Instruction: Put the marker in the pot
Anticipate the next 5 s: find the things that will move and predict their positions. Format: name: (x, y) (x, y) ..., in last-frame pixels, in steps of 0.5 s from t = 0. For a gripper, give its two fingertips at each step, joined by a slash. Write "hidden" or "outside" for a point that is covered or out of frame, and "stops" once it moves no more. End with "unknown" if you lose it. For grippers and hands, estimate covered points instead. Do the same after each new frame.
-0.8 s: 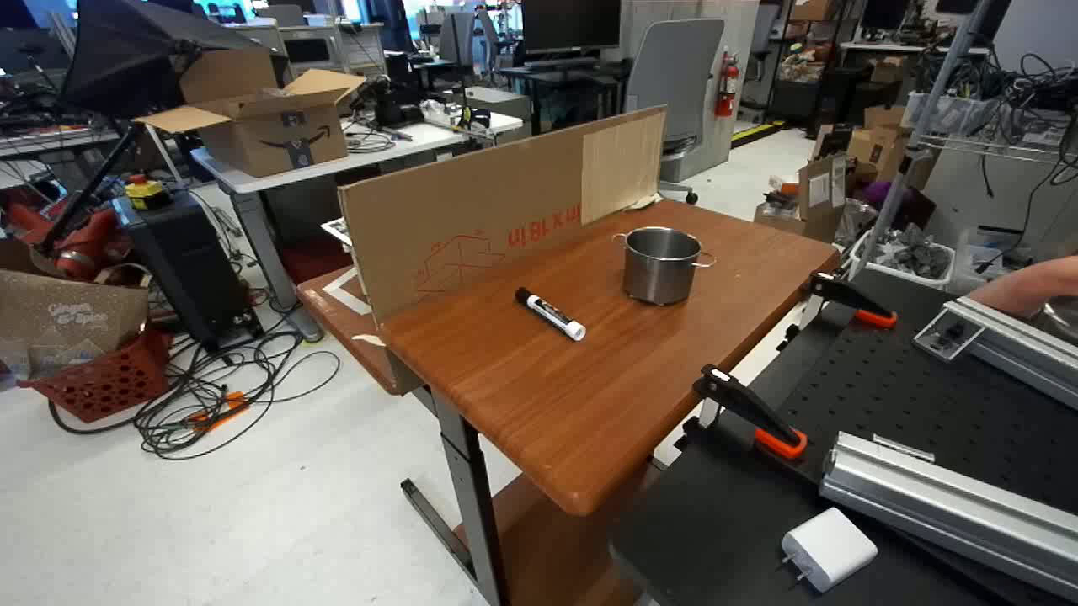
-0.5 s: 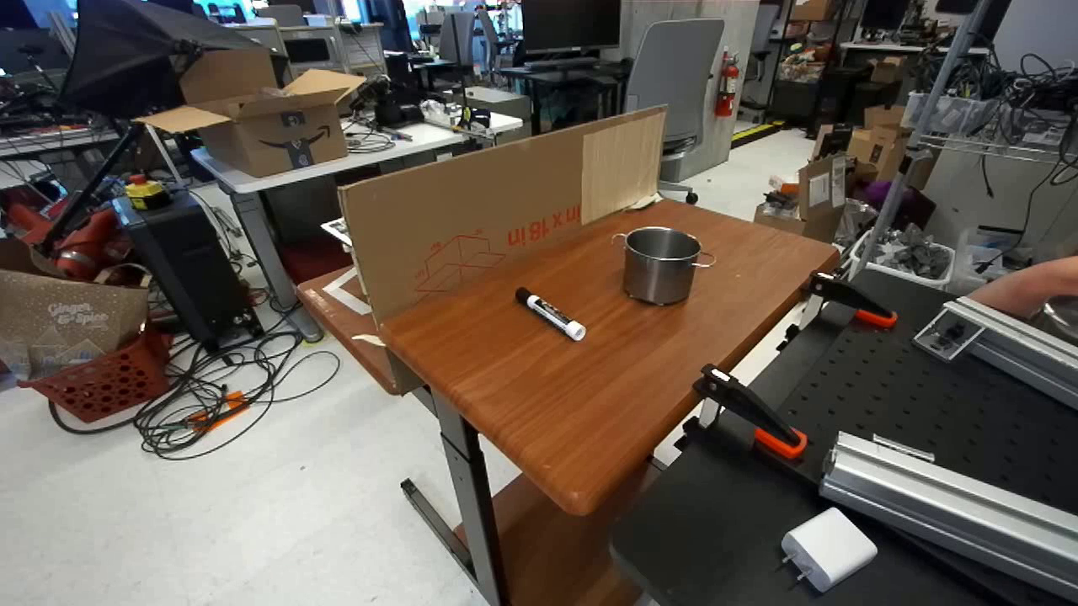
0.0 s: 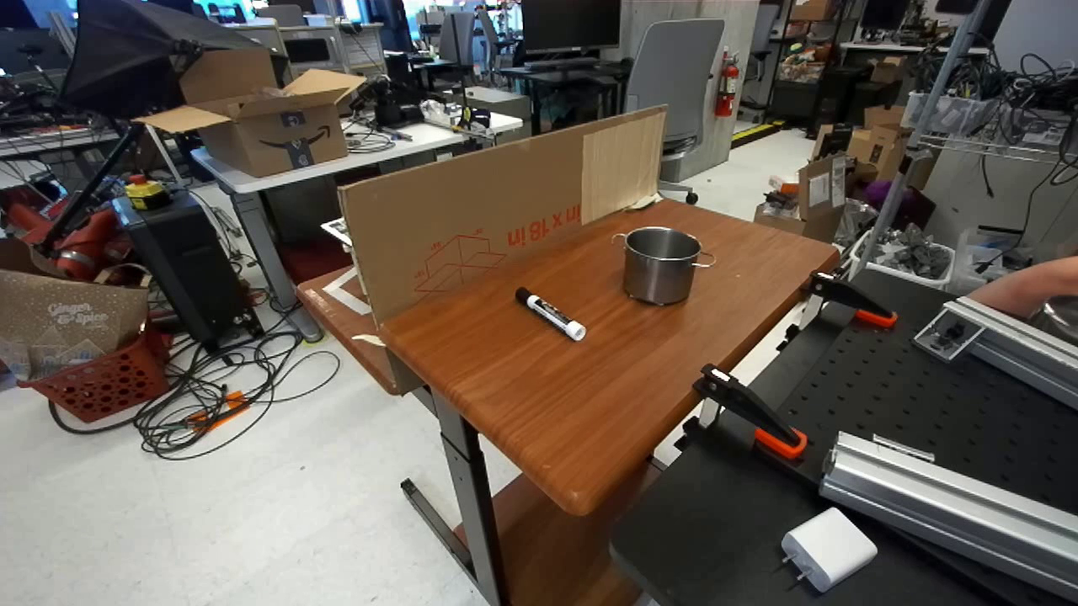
black and white marker: (551, 313) (551, 313) (551, 313) (551, 313) (551, 313) (551, 313) (551, 313) (551, 313) (551, 313) (536, 319) (524, 296)
gripper: (957, 5)/(889, 20) outside/(839, 1) (785, 22)/(699, 17) (666, 77)/(581, 71) (609, 152)/(531, 156) (593, 211)/(522, 224) (576, 267)/(509, 289) (567, 283)/(503, 305) (553, 298)/(504, 316) (528, 302)/(514, 307) (520, 287)/(507, 292)

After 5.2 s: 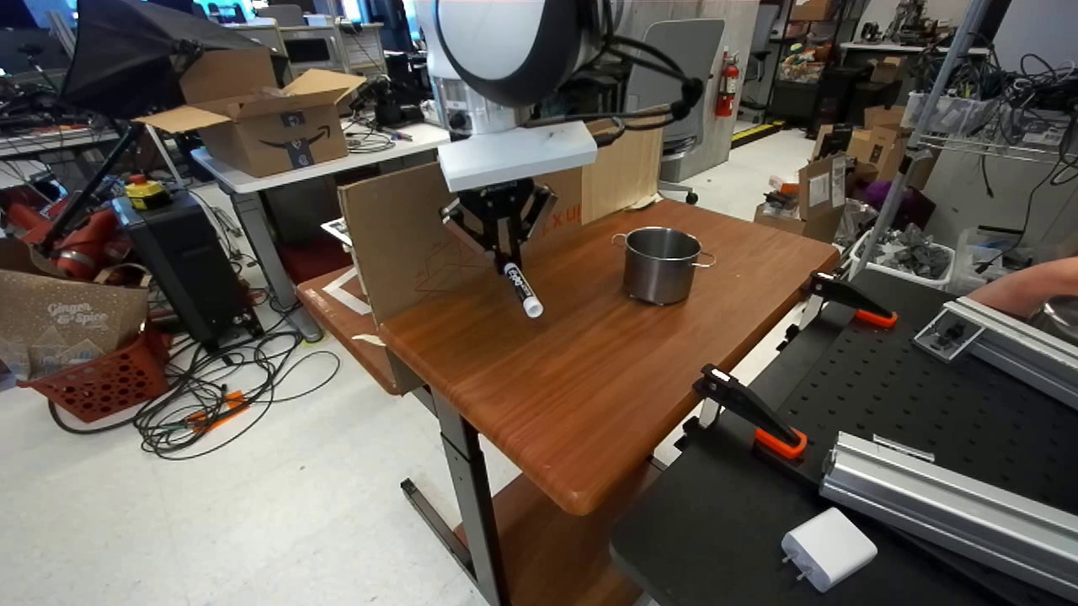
black and white marker: (520, 284) (548, 233) (584, 202) (629, 199) (661, 205) (672, 207) (673, 208) (666, 213) (659, 228) (656, 239) (654, 243)
gripper: (515, 267)/(502, 271) (544, 207)/(530, 210) (582, 168)/(567, 170) (632, 166)/(618, 167) (669, 174)/(655, 175) (679, 174)/(664, 175) (684, 174)/(669, 176) (673, 176)/(658, 177) (665, 198)/(651, 200) (663, 211)/(646, 213) (674, 201)/(622, 207)

